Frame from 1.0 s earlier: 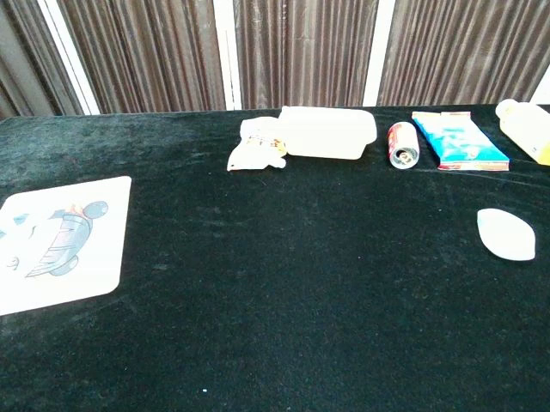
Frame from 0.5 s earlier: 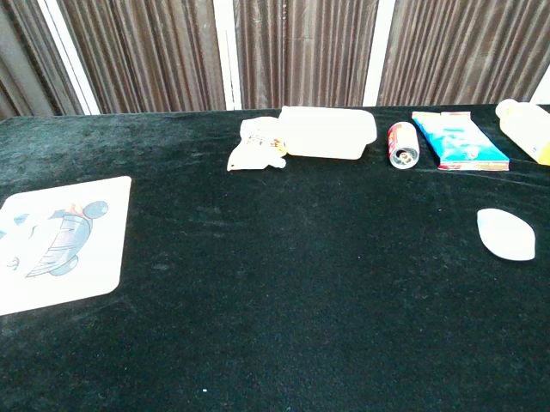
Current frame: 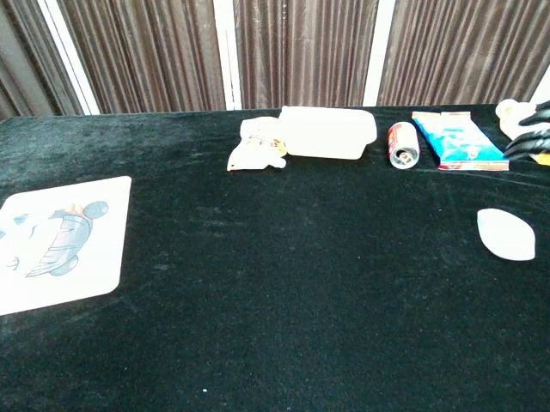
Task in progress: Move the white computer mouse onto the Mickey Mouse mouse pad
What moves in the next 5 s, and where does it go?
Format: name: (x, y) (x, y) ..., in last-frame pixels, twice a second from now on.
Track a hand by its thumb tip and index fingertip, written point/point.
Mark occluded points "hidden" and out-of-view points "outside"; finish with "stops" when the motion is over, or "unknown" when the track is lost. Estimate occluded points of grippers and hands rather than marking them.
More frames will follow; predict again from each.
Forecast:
white computer mouse: (506, 234) (506, 234) (506, 234) (497, 229) (443, 215) (334, 231) (283, 259) stops
left robot hand: outside outside outside outside outside outside outside outside (0, 154)/(20, 83) (172, 258)/(261, 184) (252, 270)/(328, 223)
right robot hand: (548, 191)/(504, 157) (548, 240)/(459, 213) (547, 249)/(455, 223) (525, 247)/(450, 226) (472, 232)/(419, 220) (364, 242)/(309, 246) (313, 265)/(247, 276) (382, 213)/(268, 192) outside outside outside

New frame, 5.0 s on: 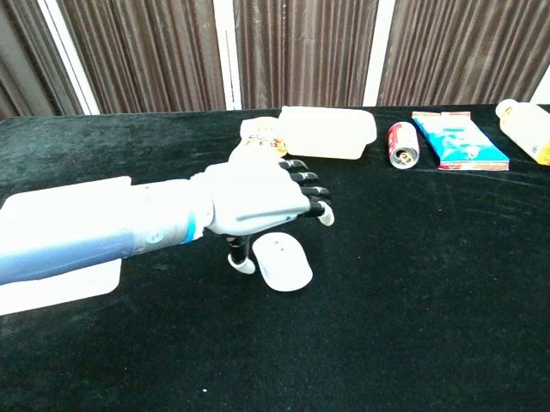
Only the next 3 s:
white computer mouse: (282, 262) (286, 264) (244, 250) (123, 230) (27, 246) (40, 251) (42, 251)
left robot hand: (252, 270)/(328, 223) (266, 285)/(312, 262) (222, 271)/(271, 250) (98, 242)/(147, 232) (0, 258)/(57, 246) (0, 271)/(91, 258) (5, 190)/(102, 156)

